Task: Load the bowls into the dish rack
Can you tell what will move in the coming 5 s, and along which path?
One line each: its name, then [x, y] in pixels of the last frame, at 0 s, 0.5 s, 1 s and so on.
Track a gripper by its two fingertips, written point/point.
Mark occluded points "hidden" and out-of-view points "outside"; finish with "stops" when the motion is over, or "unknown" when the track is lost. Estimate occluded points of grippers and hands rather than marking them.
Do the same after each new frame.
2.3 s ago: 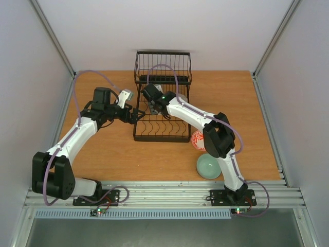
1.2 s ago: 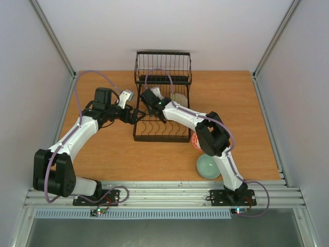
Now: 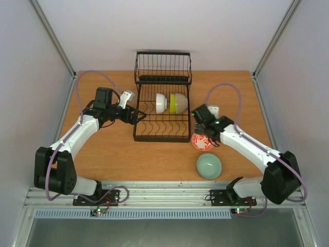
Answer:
red-and-white patterned bowl: [203, 140] [202, 140] [199, 140] [207, 137] [184, 126] [163, 117] [151, 114] [144, 118] [146, 120] stops
robot's left gripper: [136, 108]/[147, 115] [136, 109]/[146, 116] [136, 110]/[147, 116] [136, 109]/[147, 115] [138, 111]/[148, 117] [139, 111]/[148, 118] [139, 111]/[148, 118] [141, 114]/[142, 114] [144, 116]/[144, 116] stops
robot's right gripper: [199, 130]/[212, 122] [203, 145]/[215, 141] [208, 143]/[209, 143] [217, 140]/[217, 140] [191, 124]/[191, 123] [174, 117]/[174, 116] [160, 111]/[161, 111] [152, 114]/[153, 113] [150, 119]/[163, 105] [154, 121]/[167, 110] [146, 125]/[155, 115]

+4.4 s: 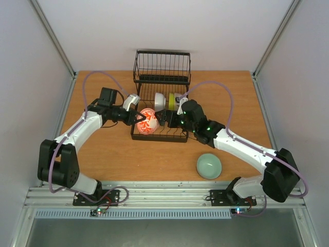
red-and-white patterned bowl: [148, 121] [147, 121] [147, 121] [146, 121] [145, 122] [144, 122] [144, 122] [144, 122] [145, 118] [147, 111] hidden
robot's left gripper: [146, 117]/[147, 117] [146, 117]/[146, 117] [145, 118]/[145, 118] [143, 119]/[144, 119] [144, 116]/[145, 117] [142, 116]/[142, 116] [142, 115]/[142, 116] [141, 115]/[142, 115] [140, 112]/[144, 116] [135, 108]/[139, 111] [131, 108]/[131, 108]
robot's right gripper: [155, 121]/[169, 109] [146, 125]/[156, 115] [150, 124]/[154, 120] [154, 127]/[155, 126] [146, 127]/[154, 116] [147, 128]/[156, 117] [147, 129]/[155, 117] [146, 127]/[150, 121] [148, 125]/[154, 117] [140, 110]/[148, 100] [144, 111]/[152, 101]

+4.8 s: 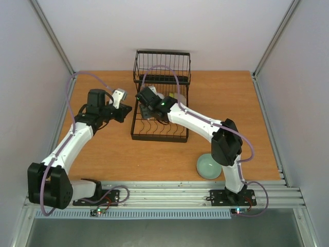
black wire dish rack: [161, 96] [161, 96] [161, 96] [161, 97] [165, 98] stops
robot's left gripper: [133, 108]/[133, 108] [125, 115]/[125, 115] [129, 123]/[129, 123] [134, 127]/[134, 127] [139, 132]/[139, 132] [139, 130]/[139, 130] [125, 119]/[125, 119] stops
robot's right gripper: [144, 113]/[152, 103] [148, 112]/[155, 102] [150, 109]/[158, 99] [150, 108]/[158, 98] [151, 108]/[159, 98] [149, 110]/[157, 100] [147, 110]/[154, 100] [145, 114]/[151, 104] [145, 113]/[150, 103] [144, 114]/[151, 101] [144, 115]/[152, 99]

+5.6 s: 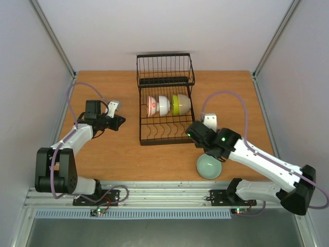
pale green bowl: [209, 166] [209, 166] [209, 166] [209, 166] [209, 166] [206, 166] [202, 166] [194, 162] [186, 157] stops
robot's left gripper: [126, 119]/[126, 119] [129, 122]/[129, 122] [160, 128]/[160, 128] [170, 141]/[170, 141] [168, 140]/[168, 140] [166, 138]/[166, 138] [165, 136]/[165, 136] [163, 134]/[163, 134] [163, 134]/[163, 134] [167, 138]/[168, 140] [177, 145]/[179, 151]
robot's right gripper: [199, 138]/[210, 130] [215, 165]/[226, 161] [214, 165]/[230, 160] [213, 164]/[229, 160] [209, 169]/[224, 166] [210, 174]/[221, 171] [208, 175]/[213, 173] [191, 165]/[195, 163] [188, 158]/[195, 154] [187, 154]/[201, 146] [199, 151]/[215, 143]

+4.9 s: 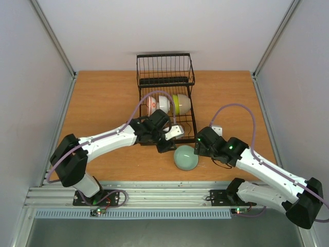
pale green bowl: [186, 157] [185, 158] [183, 160] [182, 161] [181, 163] [179, 162] [173, 145] [163, 124] [156, 113] [158, 111] [157, 109]
robot's left gripper: [176, 144]/[178, 150] [178, 150]/[180, 155] [180, 152]/[180, 153] [180, 150]/[180, 151] [179, 153]/[179, 153] [177, 151]/[177, 151] [173, 140]/[173, 141] [154, 116]/[154, 116] [148, 109]/[148, 109] stops
robot's right gripper: [196, 151]/[212, 143] [202, 151]/[219, 143] [203, 152]/[220, 144] [203, 153]/[219, 145] [202, 151]/[218, 142] [202, 149]/[219, 140] [200, 148]/[217, 138] [177, 140]/[190, 128] [159, 134]/[170, 120] [159, 128]/[171, 113] [157, 124]/[168, 110]

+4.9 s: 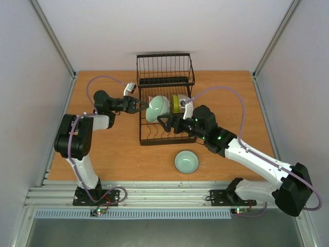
pale green bowl: [157, 109] [156, 109] [156, 109] [155, 109] [155, 108] [154, 107] [156, 108] [167, 109] [178, 112] [179, 112] [182, 116]
robot's left gripper: [149, 108]/[149, 107] [148, 106]/[148, 106] [148, 107]/[148, 107] [148, 108]/[148, 108] [148, 108]/[148, 108] [147, 107]/[147, 107] [147, 107]/[147, 107] [147, 107]/[144, 106] [143, 104]/[140, 104] [131, 86]/[138, 90] [125, 101]/[137, 103]
robot's right gripper: [158, 124]/[170, 110] [153, 122]/[164, 108] [153, 122]/[164, 108] [152, 124]/[164, 110] [150, 122]/[161, 108] [151, 119]/[160, 108] [151, 119]/[161, 108] [163, 120]/[174, 110] [167, 125]/[178, 114] [170, 126]/[181, 114] [173, 129]/[183, 118]

